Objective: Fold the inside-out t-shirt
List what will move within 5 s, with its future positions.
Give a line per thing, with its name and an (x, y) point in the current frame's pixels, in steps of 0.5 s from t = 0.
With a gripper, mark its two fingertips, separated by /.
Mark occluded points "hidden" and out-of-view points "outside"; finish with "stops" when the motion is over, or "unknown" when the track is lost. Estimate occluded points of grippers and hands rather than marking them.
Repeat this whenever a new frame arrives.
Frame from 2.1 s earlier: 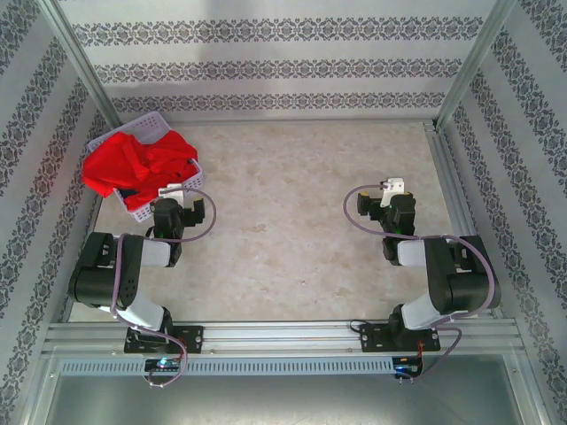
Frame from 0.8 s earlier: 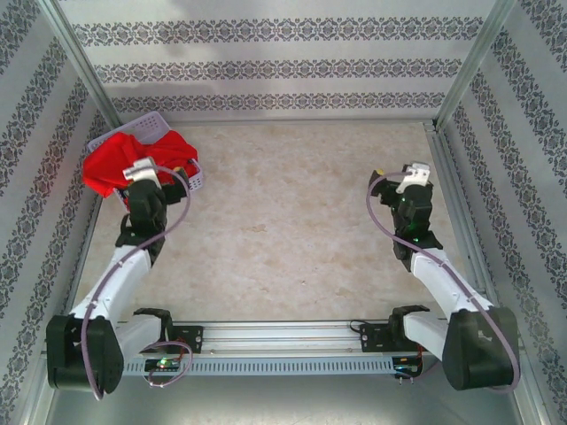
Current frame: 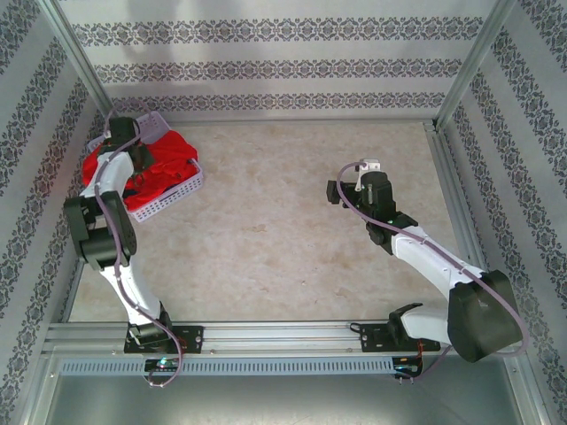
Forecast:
red t-shirt: (140, 166) (164, 102) (291, 155) (296, 169) (300, 181) (300, 181) (300, 181) (300, 181) (300, 181) (307, 178) (304, 184)
lavender plastic basket: (146, 166) (146, 166) (146, 166) (146, 166) (146, 166) (144, 164) (140, 160) (136, 158) stops
dark blue garment: (153, 179) (153, 179) (153, 179) (153, 179) (153, 179) (149, 177) (143, 174) (137, 172) (133, 171) stops
robot's left gripper: (139, 164)/(139, 164) (161, 18)/(161, 18) (304, 70)/(304, 70) (276, 131)/(301, 139) (185, 153)/(213, 151) (187, 160)/(203, 158) (185, 167)/(191, 168) (156, 167)/(174, 170) (242, 192)/(263, 195) (259, 190)/(260, 190) (179, 94)/(179, 94)
robot's right gripper: (334, 182)/(365, 183) (339, 174)/(371, 175) (376, 164)/(410, 171) (371, 171)/(405, 177) (345, 179)/(377, 181) (343, 180)/(374, 181) (340, 181)/(371, 182) (323, 190)/(349, 188) (320, 185)/(323, 184) (345, 160)/(345, 160) (416, 95)/(417, 95)

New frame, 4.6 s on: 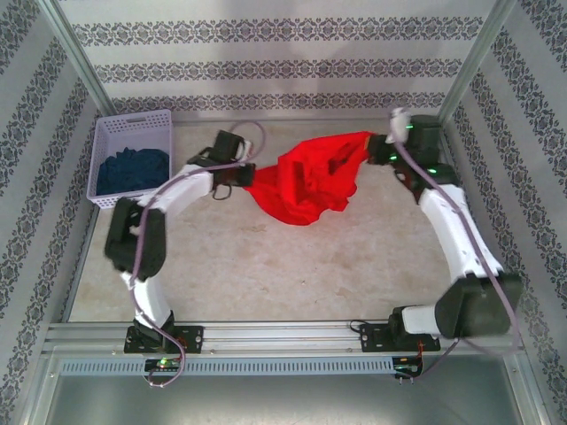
red t-shirt: (308, 178) (304, 185) (299, 192) (295, 196) (292, 194) (290, 193) (292, 192) (294, 191) (296, 189) (297, 182) (298, 175)
robot's left gripper: (249, 176)/(249, 176) (164, 88)/(165, 88) (182, 120)/(182, 120) (217, 161)/(218, 161) (215, 160)/(215, 160) (213, 160)/(213, 160) (211, 159)/(211, 159) (225, 167)/(230, 166) (195, 189)/(215, 184) (210, 198)/(216, 196) (197, 149)/(198, 149)
robot's right gripper: (367, 142)/(368, 142) (424, 94)/(425, 94) (411, 104)/(412, 105) (322, 186)/(345, 179) (242, 236)/(256, 227) (234, 229)/(246, 223) (240, 229)/(241, 229) (307, 181)/(307, 181) (332, 186)/(332, 186) (329, 185)/(330, 185) (355, 121)/(356, 122)

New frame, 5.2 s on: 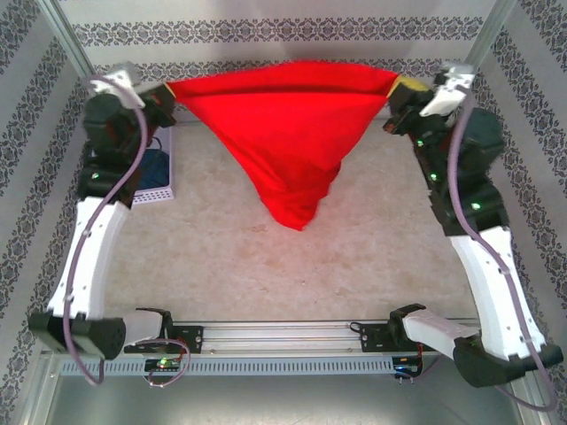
red t-shirt: (285, 126) (286, 148) (288, 128) (289, 73) (293, 184) (294, 192) stops
robot's left gripper: (167, 87)/(167, 87) (145, 54)/(145, 54) (166, 10)/(166, 10) (130, 18)/(130, 18) (226, 250)/(227, 250) (250, 226)/(269, 236) (296, 237)/(303, 247) (302, 236)/(303, 239) (303, 236)/(306, 240) (301, 228)/(301, 228) (303, 213)/(303, 213)
robot's right gripper: (398, 81)/(399, 81) (438, 77)/(439, 77) (414, 7)/(415, 7) (453, 25)/(454, 25) (383, 216)/(383, 217) (381, 227)/(381, 227) (379, 228)/(380, 228) (378, 228)/(379, 228) (378, 228)/(379, 228) (378, 225)/(379, 225) (350, 218)/(369, 217)

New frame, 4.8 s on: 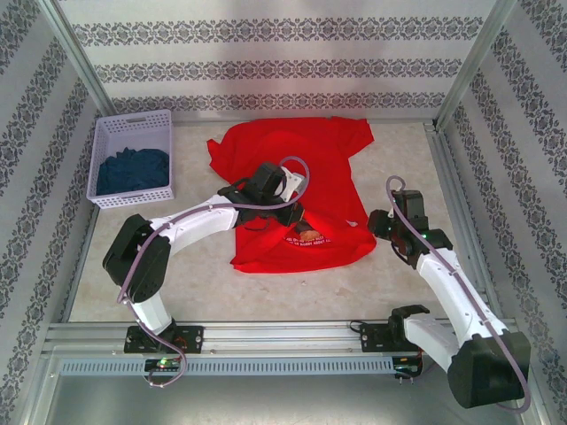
red t-shirt: (294, 193) (294, 193) (294, 193) (294, 193) (294, 193) (294, 193) (294, 192) (294, 192) (294, 190) (296, 186) (299, 181)
robot's left gripper: (302, 213)/(302, 213) (303, 215)/(303, 215) (298, 216)/(298, 217) (297, 222)/(304, 226) (299, 221)/(309, 228) (304, 226)/(304, 226) (303, 208)/(304, 208) (300, 203)/(300, 203) (302, 196)/(302, 196) (300, 191)/(300, 191) (303, 176)/(303, 177)
robot's right gripper: (373, 219)/(385, 223) (313, 225)/(335, 218) (316, 220)/(317, 220) (316, 218)/(316, 218) (318, 217)/(318, 216) (319, 218)/(320, 218) (307, 244)/(316, 238) (301, 241)/(305, 238) (309, 216)/(313, 215) (311, 210)/(318, 208) (290, 190)/(303, 187)

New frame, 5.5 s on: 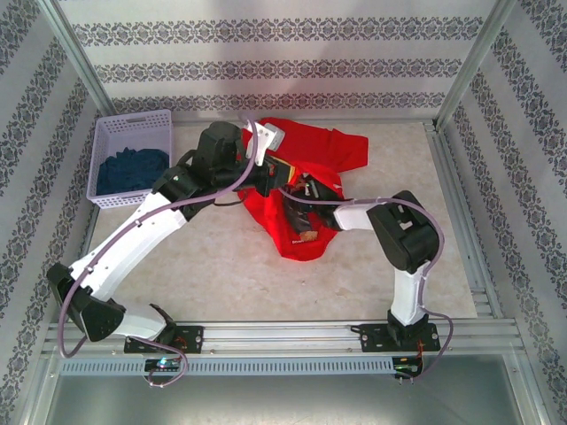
red t-shirt: (299, 180) (299, 185) (288, 190) (279, 194) (278, 196) (280, 201) (280, 196) (283, 199) (285, 201) (285, 190) (298, 206)
robot's left gripper: (293, 170)/(294, 170) (304, 182)/(305, 183) (312, 161)/(312, 161) (294, 142)/(294, 143) (262, 145)/(262, 146) (215, 153)/(216, 152) (219, 159)/(219, 159) (205, 194)/(216, 191) (258, 186)/(274, 189) (243, 186)/(245, 186) (224, 196)/(244, 193)
robot's right gripper: (297, 195)/(311, 192) (289, 182)/(304, 180) (279, 189)/(299, 184) (283, 203)/(296, 198) (288, 204)/(288, 204) (292, 201)/(292, 201) (282, 186)/(283, 185) (290, 159)/(290, 159) (290, 162)/(290, 161) (305, 147)/(305, 147) (312, 171)/(313, 171)

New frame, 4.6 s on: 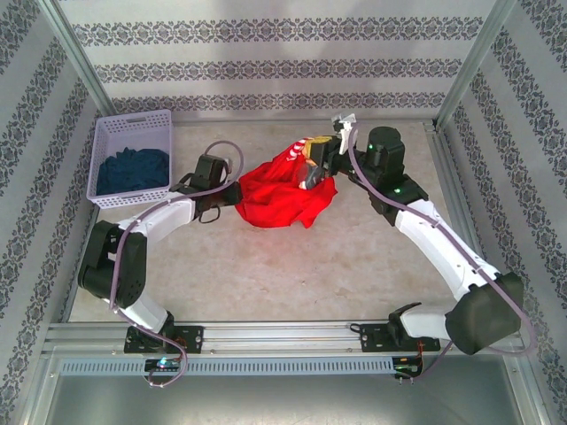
red t-shirt: (285, 188) (301, 211) (294, 199) (289, 193) (290, 209) (291, 225) (289, 223) (293, 228) (296, 233) (297, 234) (297, 229)
robot's left gripper: (234, 193)/(240, 192) (233, 193)/(254, 192) (273, 192)/(278, 193) (219, 176)/(220, 176) (227, 202)/(247, 202) (271, 224)/(284, 230) (272, 195)/(272, 195) (251, 166)/(251, 166) (244, 201)/(244, 201) (241, 204)/(241, 204) (231, 209)/(231, 209)
robot's right gripper: (308, 143)/(308, 142) (313, 177)/(313, 177) (316, 174)/(316, 174) (335, 165)/(335, 164) (330, 213)/(330, 213) (331, 214)/(332, 214) (332, 213)/(333, 212) (309, 220)/(314, 218) (301, 219)/(316, 214) (277, 213)/(292, 208) (289, 196)/(289, 196)

